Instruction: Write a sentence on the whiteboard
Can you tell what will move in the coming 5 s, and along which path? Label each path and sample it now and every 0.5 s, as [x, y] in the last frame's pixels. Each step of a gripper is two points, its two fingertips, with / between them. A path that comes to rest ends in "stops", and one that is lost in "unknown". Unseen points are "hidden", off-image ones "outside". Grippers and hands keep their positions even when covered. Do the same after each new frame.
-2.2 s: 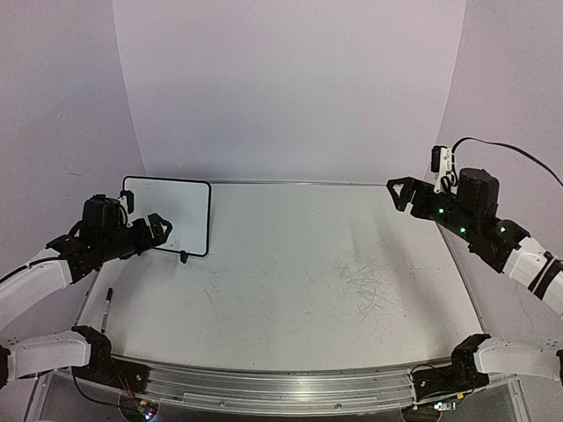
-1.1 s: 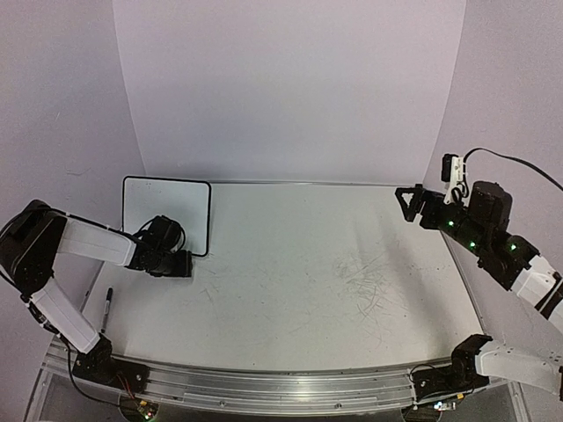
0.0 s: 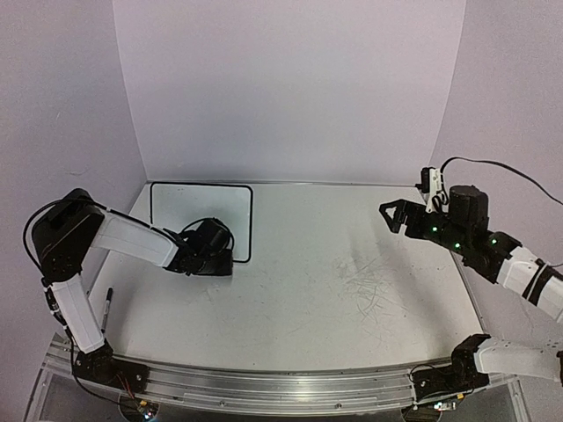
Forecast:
black-framed whiteboard: [201, 221] [225, 226] [241, 229] [241, 229] [241, 229] [249, 234] [275, 244] [309, 256] [302, 255] stops
robot's left gripper: [222, 265]/[226, 265] [260, 277]/[270, 276] [226, 251]/[253, 250] [187, 227]/[215, 225] [167, 217]/[194, 216] [166, 221]/[194, 221] [177, 225]/[209, 226] [193, 222]/[227, 223] [198, 223]/[233, 225] [148, 220]/[182, 210] [117, 259]/[148, 246]
robot's right gripper: [381, 208]/[407, 213] [354, 242]/[380, 247] [272, 268]/[299, 270] [251, 282]/[272, 286] [255, 277]/[269, 280] [265, 277]/[270, 277] [312, 289]/[317, 289] [342, 302]/[347, 302] [331, 300]/[337, 299] [335, 281]/[363, 278] [339, 248]/[375, 241]

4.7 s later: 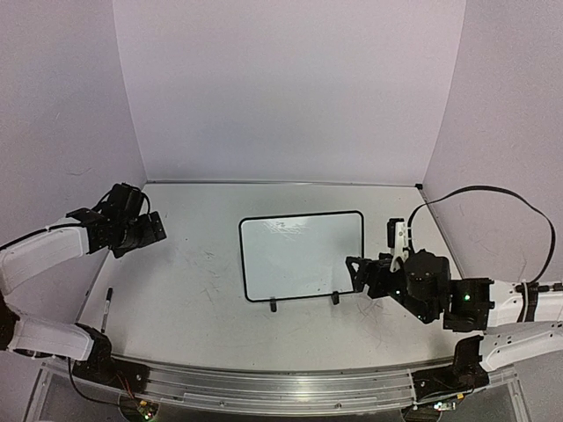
white marker pen: [106, 312] [106, 312] [106, 312] [106, 312] [107, 312] [111, 312] [112, 314] [116, 318] [132, 291] [159, 256] [237, 221]
black marker cap: [110, 294] [110, 294] [110, 294] [110, 294] [111, 294] [118, 295] [117, 298] [119, 300] [127, 276] [146, 242] [221, 203]
robot's left gripper: [129, 243]/[161, 230] [108, 257]/[139, 243] [95, 283]/[123, 269] [97, 292]/[122, 281] [98, 304]/[122, 292] [111, 300]/[122, 292] [109, 306]/[125, 297] [114, 311]/[125, 305] [126, 300]/[128, 299] [148, 239]/[150, 236] [239, 187]/[240, 184]
robot's right gripper: [347, 260]/[379, 258] [328, 238]/[365, 228] [352, 224]/[381, 216] [357, 227]/[383, 216] [363, 225]/[389, 214] [366, 225]/[392, 214] [361, 227]/[387, 215] [360, 226]/[387, 214] [357, 227]/[384, 216] [350, 208]/[377, 202] [267, 210]/[286, 209]

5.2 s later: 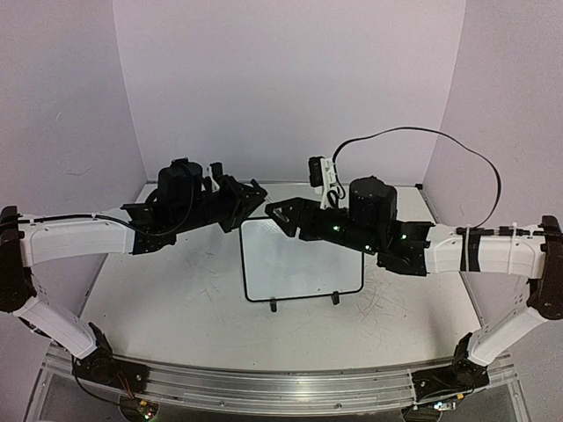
white marker pen: [273, 205] [282, 205] [280, 206] [283, 223] [292, 224] [300, 219] [302, 224] [299, 232] [291, 244] [291, 245] [296, 222]
black marker cap: [256, 186] [268, 183] [265, 185] [227, 173] [203, 219] [192, 274] [200, 275] stops
robot's left gripper: [264, 196]/[265, 194] [277, 195]/[278, 192] [262, 188]/[272, 174] [257, 178]/[259, 176] [185, 204]/[188, 202] [190, 278]/[194, 277] [184, 267]/[198, 264] [250, 195]/[266, 189] [274, 216]/[285, 214] [279, 238]/[282, 237] [280, 241]/[280, 241]
robot's right gripper: [267, 208]/[283, 210] [279, 205]/[281, 205] [275, 206]/[278, 206] [273, 213]/[275, 213] [290, 221]/[292, 220] [295, 218]/[297, 218] [297, 220]/[299, 220] [296, 233]/[298, 232] [289, 247]/[291, 245] [290, 251]/[291, 248] [290, 255]/[301, 238]

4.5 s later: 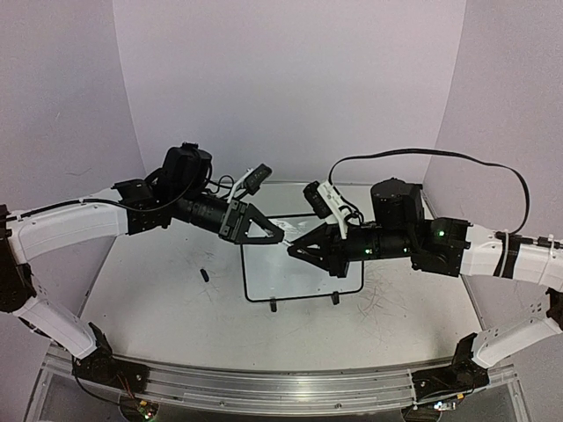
white marker pen: [291, 245] [296, 221] [301, 196] [305, 178] [305, 179] [306, 179] [307, 179] [350, 182] [387, 197] [382, 206] [348, 215]
robot's left gripper: [279, 239]/[282, 238] [279, 239]/[280, 239] [279, 176]/[279, 175] [288, 183]/[288, 182] [291, 183]/[291, 182] [293, 183]/[293, 182] [293, 182]/[294, 181] [244, 181]/[254, 167] [201, 216]/[227, 209] [200, 250]/[224, 243] [205, 254]/[228, 246]
robot's right gripper: [290, 251]/[291, 248] [293, 252]/[305, 235] [320, 193]/[321, 200] [315, 172]/[311, 180] [308, 175]/[305, 180] [306, 178]/[305, 179] [306, 176]/[306, 177] [341, 181]/[341, 181] [391, 196]/[393, 196] [383, 206]/[385, 207] [346, 220]/[349, 219]

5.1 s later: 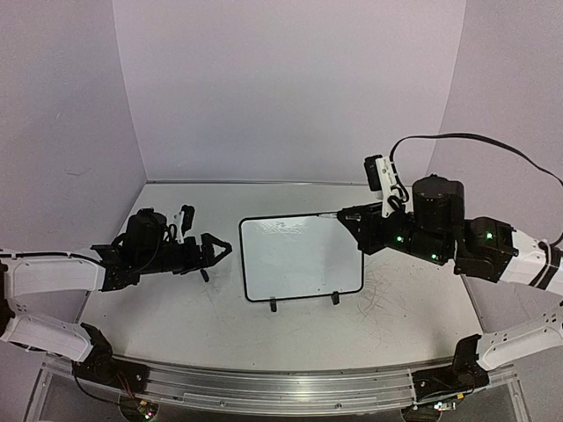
white marker pen: [340, 216] [304, 226] [290, 227] [276, 228] [265, 230] [261, 230] stops
robot's left gripper: [207, 256]/[230, 248] [215, 246]/[228, 242] [224, 250]/[234, 247] [239, 251]/[242, 250] [243, 252]/[244, 252] stops
robot's right gripper: [340, 215]/[343, 214] [305, 224]/[308, 223] [297, 220]/[300, 218] [272, 230]/[275, 228] [262, 230]/[264, 228] [259, 230]/[261, 228] [257, 229]/[260, 227] stops

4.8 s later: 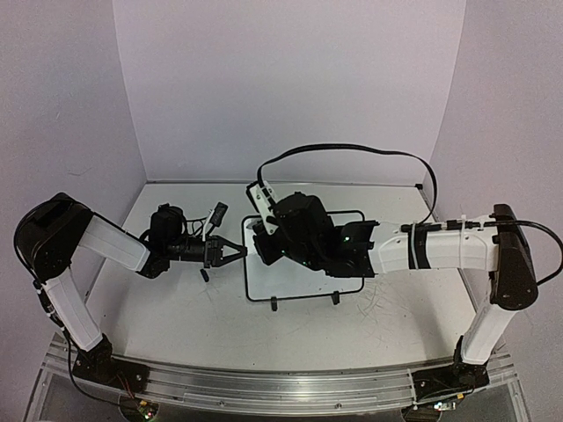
white marker pen: [259, 228] [258, 228] [258, 228] [258, 228] [258, 230] [259, 234] [261, 241] [261, 239] [263, 234] [263, 231] [263, 229]
robot's right gripper: [255, 228]/[258, 226] [254, 226]/[257, 225] [254, 228]/[257, 226] [255, 227]/[258, 226] [256, 228]/[258, 226] [257, 235]/[260, 233] [260, 242]/[262, 241] [260, 239]/[263, 238] [261, 233]/[264, 231] [262, 229]/[265, 228] [262, 227]/[265, 225]

